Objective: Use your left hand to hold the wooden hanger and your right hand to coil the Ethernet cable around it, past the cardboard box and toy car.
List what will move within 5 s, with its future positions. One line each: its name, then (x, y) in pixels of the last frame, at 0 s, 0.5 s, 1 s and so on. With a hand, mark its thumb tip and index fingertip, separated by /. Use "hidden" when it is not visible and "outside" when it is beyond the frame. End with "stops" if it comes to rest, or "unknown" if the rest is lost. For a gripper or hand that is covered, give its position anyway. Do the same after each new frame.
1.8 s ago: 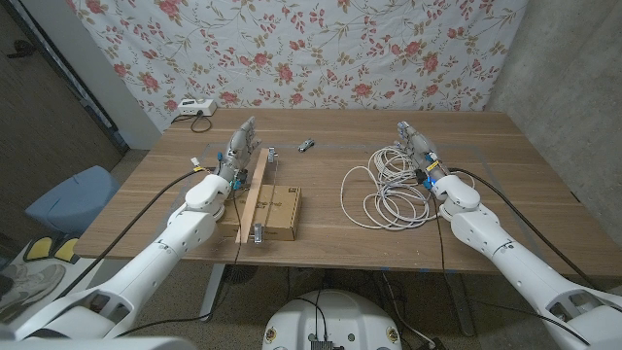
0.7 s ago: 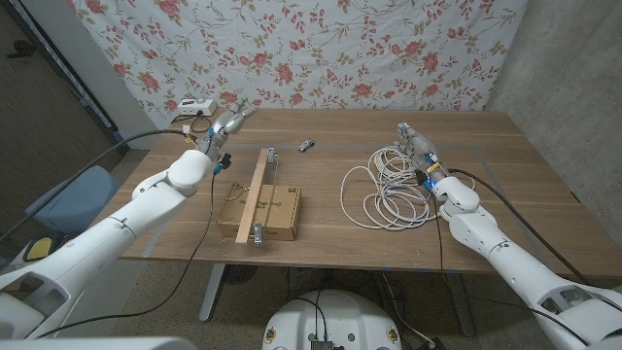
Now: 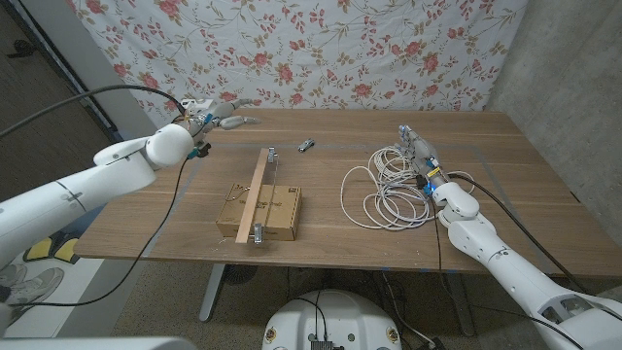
wooden hanger with metal clips: (256, 195) (256, 195) (256, 195) (256, 195) (256, 195) (256, 195) (256, 195) (254, 195) (253, 196) (266, 196) (287, 194)
left robot hand: (260, 122)/(253, 101) (253, 130)/(256, 107) (245, 137)/(258, 115) (243, 145)/(261, 128) (248, 153)/(269, 142) (252, 158)/(273, 153) (253, 163)/(272, 160) (253, 168)/(273, 165) (252, 172)/(274, 170) (254, 177)/(275, 173) (259, 180)/(276, 175)
right robot hand: (396, 145)/(400, 127) (398, 148)/(402, 129) (401, 149)/(404, 130) (403, 149)/(406, 130) (406, 152)/(409, 134) (409, 154)/(413, 136) (412, 154)/(415, 136) (412, 152)/(417, 134) (411, 149)/(418, 131) (411, 146)/(420, 128) (412, 144)/(421, 126)

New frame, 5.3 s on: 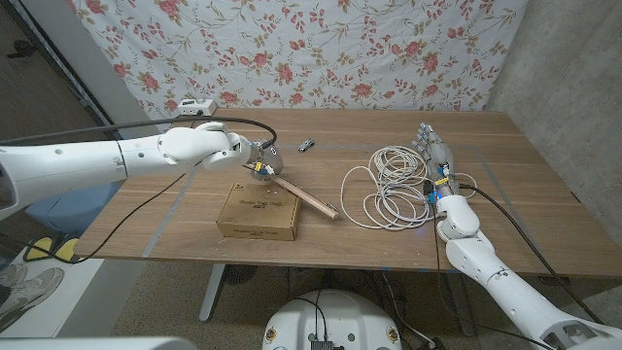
wooden hanger with metal clips: (297, 192) (302, 172) (307, 153) (310, 131) (308, 101) (304, 89) (302, 87) (302, 86) (303, 86) (305, 89) (308, 91)
white Ethernet cable: (393, 189) (391, 185) (389, 182) (387, 179) stops
left robot hand: (265, 180)/(277, 175) (273, 168)/(280, 163) (282, 155)/(284, 149) (291, 136)/(286, 133) (290, 113)/(286, 121) (287, 102)/(286, 112) (287, 98)/(285, 109) (287, 96)/(285, 107) (288, 96)/(285, 107) (290, 98)/(287, 109) (292, 99)/(289, 110)
right robot hand: (413, 144)/(422, 125) (414, 144)/(423, 126) (415, 145)/(424, 126) (418, 144)/(425, 126) (421, 144)/(426, 126) (426, 147)/(426, 129) (422, 149)/(420, 137) (411, 158)/(410, 149) (400, 173)/(402, 161) (392, 183)/(394, 169) (382, 188)/(386, 174)

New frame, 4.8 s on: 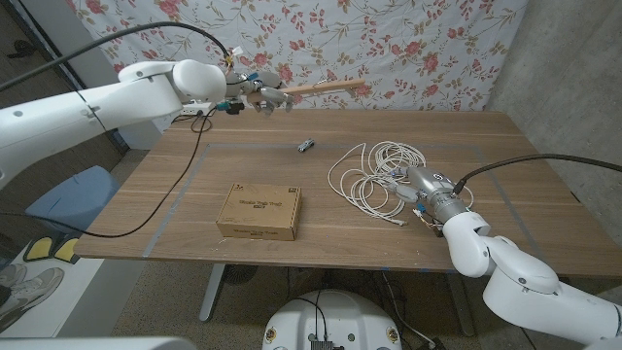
right robot hand: (384, 187)/(388, 173) (379, 191)/(384, 176) (373, 195)/(380, 180) (367, 200)/(375, 186) (364, 204)/(370, 190) (364, 207)/(367, 194) (366, 207)/(368, 195) (368, 207)/(369, 195) (366, 204)/(370, 192) (365, 201)/(370, 190) (364, 198)/(371, 187)

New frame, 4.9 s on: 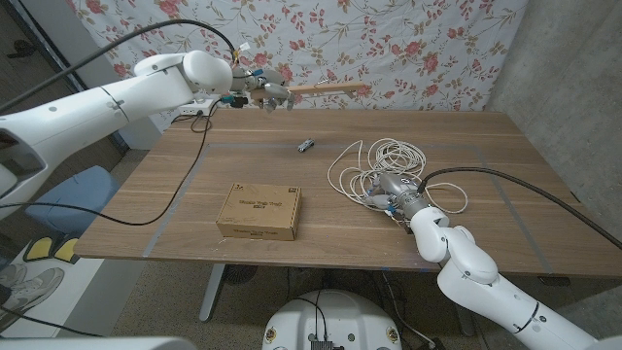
right robot hand: (363, 199)/(371, 188) (365, 194)/(370, 184) (366, 189)/(369, 181) (367, 184)/(368, 178) (364, 186)/(370, 178) (361, 190)/(369, 181) (363, 194)/(370, 183) (368, 191)/(372, 181) (372, 184)/(374, 175) (376, 173)/(380, 165) (381, 169)/(385, 161)

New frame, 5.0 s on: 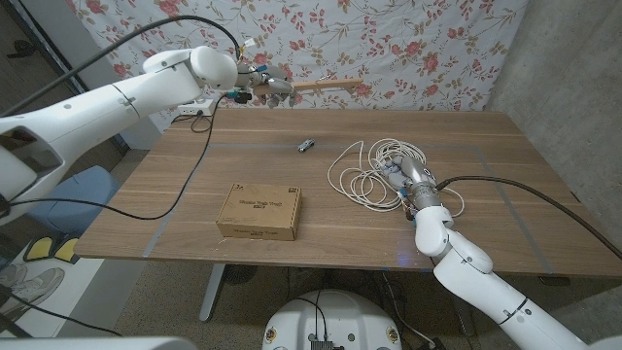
wooden hanger with metal clips: (309, 87) (310, 87) (312, 88) (313, 88) (316, 89) (321, 89) (329, 87) (335, 85) (339, 82) (342, 80) (343, 79)
white Ethernet cable: (385, 175) (385, 175) (380, 173) (379, 170) (380, 168) (381, 165) (381, 161) stops
left robot hand: (294, 91)/(292, 106) (295, 91)/(293, 106) (296, 92)/(294, 107) (298, 92)/(295, 107) (301, 92)/(299, 107) (306, 92)/(304, 106) (314, 90)/(311, 105) (319, 87)/(317, 102) (324, 83)/(321, 99) (325, 80)/(322, 96) (326, 79)/(323, 95)
right robot hand: (381, 169)/(385, 161) (381, 172)/(381, 165) (385, 161)/(382, 157) (396, 145)/(393, 141) (403, 132)/(400, 127) (410, 117)/(407, 112) (417, 96)/(415, 90) (420, 83)/(418, 78) (422, 79)/(417, 75) stops

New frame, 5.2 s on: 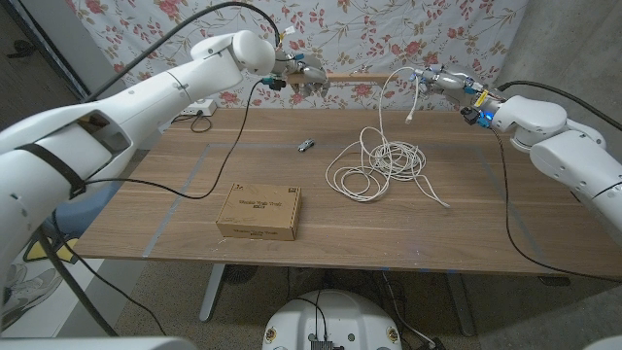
wooden hanger with metal clips: (343, 79) (345, 78) (347, 78) (346, 73) (338, 70) (341, 72) (348, 72) (358, 70) (351, 67) (347, 71) (353, 84)
white Ethernet cable: (382, 158) (379, 156) (379, 151) (381, 143) (383, 140) (381, 144) (381, 147) (380, 149) (381, 148) stops
left robot hand: (327, 79)/(324, 95) (329, 79)/(327, 94) (332, 80)/(330, 96) (326, 78)/(327, 95) (319, 77)/(320, 93) (325, 78)/(324, 94) (334, 77)/(332, 92) (343, 75)/(341, 90) (333, 73)/(331, 87) (328, 76)/(328, 92) (331, 84)/(331, 100)
right robot hand: (419, 76)/(414, 71) (402, 67)/(398, 61) (409, 51)/(406, 45) (431, 34)/(429, 28) (443, 29)/(442, 22) (433, 35)/(432, 28) (427, 41)/(426, 34) (424, 46)/(423, 40) (430, 43)/(429, 36) (425, 37)/(424, 30) (415, 31)/(414, 24)

